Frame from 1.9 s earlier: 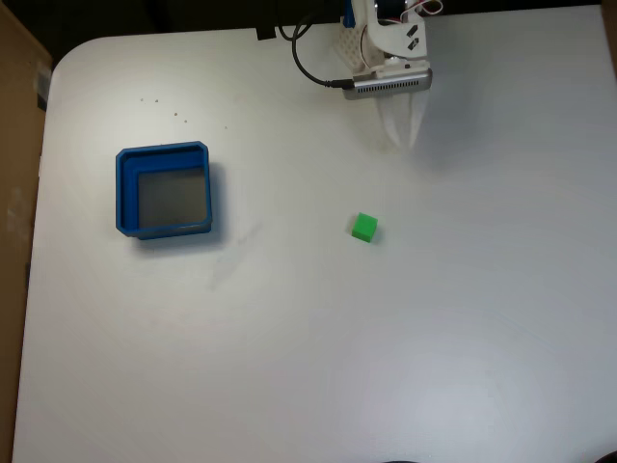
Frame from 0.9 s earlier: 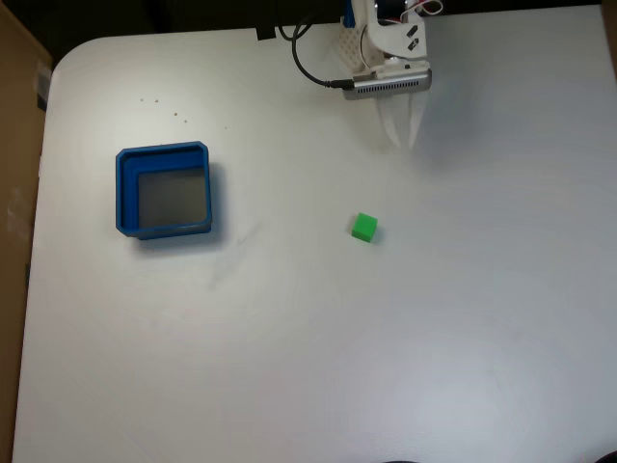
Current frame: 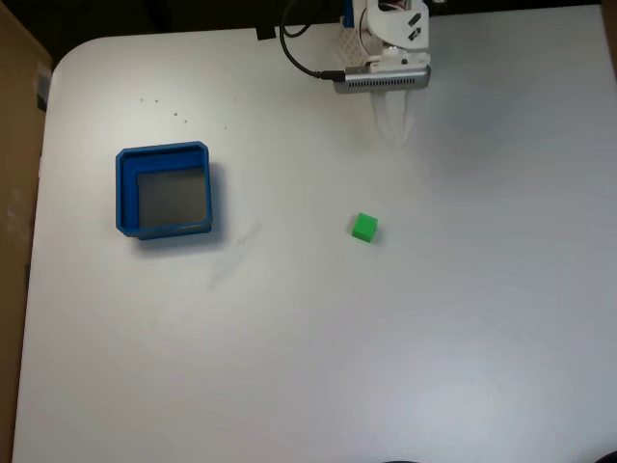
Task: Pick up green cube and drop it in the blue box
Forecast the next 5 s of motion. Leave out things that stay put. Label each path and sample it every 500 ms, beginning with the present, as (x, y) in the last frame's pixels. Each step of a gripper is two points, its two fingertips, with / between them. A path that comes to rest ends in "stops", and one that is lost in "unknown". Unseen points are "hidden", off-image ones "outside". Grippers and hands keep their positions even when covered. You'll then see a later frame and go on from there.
gripper: (400, 148)/(397, 148) (365, 171)/(363, 171) (356, 212)/(353, 212) (356, 219)/(353, 219) (367, 221)/(357, 220) (372, 231)/(350, 230) (372, 233)/(350, 230) (381, 233)/(359, 231) (380, 232)/(358, 230) (380, 233)/(358, 231) (380, 241)/(358, 239)

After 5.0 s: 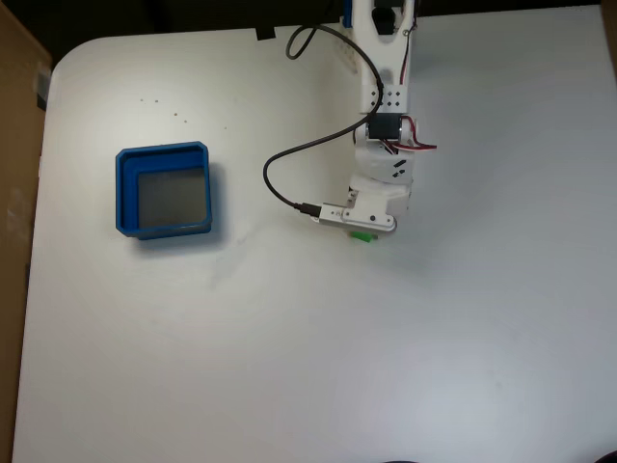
green cube: (363, 229) (363, 229) (365, 229) (368, 231) (361, 231) (291, 207) (216, 167) (180, 176) (157, 177) (157, 179) (156, 197)
gripper: (380, 241)/(358, 239) (380, 242)/(358, 240) (380, 242)/(361, 240) (380, 241)/(368, 240) (376, 242)/(363, 240) (305, 223)/(293, 218) (217, 180)/(209, 172) (181, 188)/(173, 180) (157, 193)/(151, 184) stops

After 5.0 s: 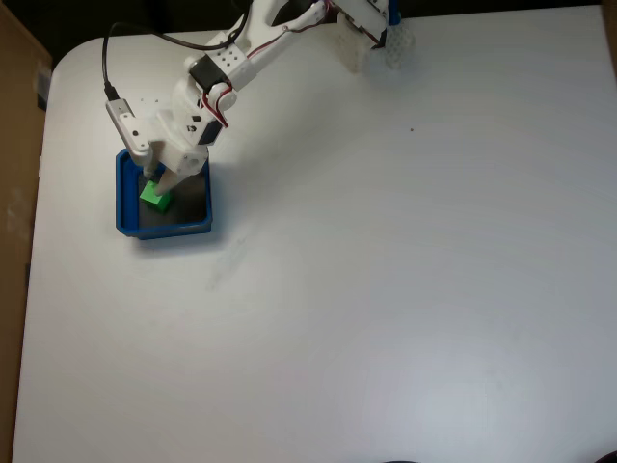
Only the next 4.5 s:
gripper: (157, 195)/(149, 184) (146, 187)/(138, 175) (150, 142)/(140, 130) (258, 137)/(244, 128) (317, 138)/(302, 132) (338, 148)/(323, 143) (378, 152)/(361, 151) (414, 149)/(398, 152) (414, 148)/(408, 149) (414, 147)/(412, 148)

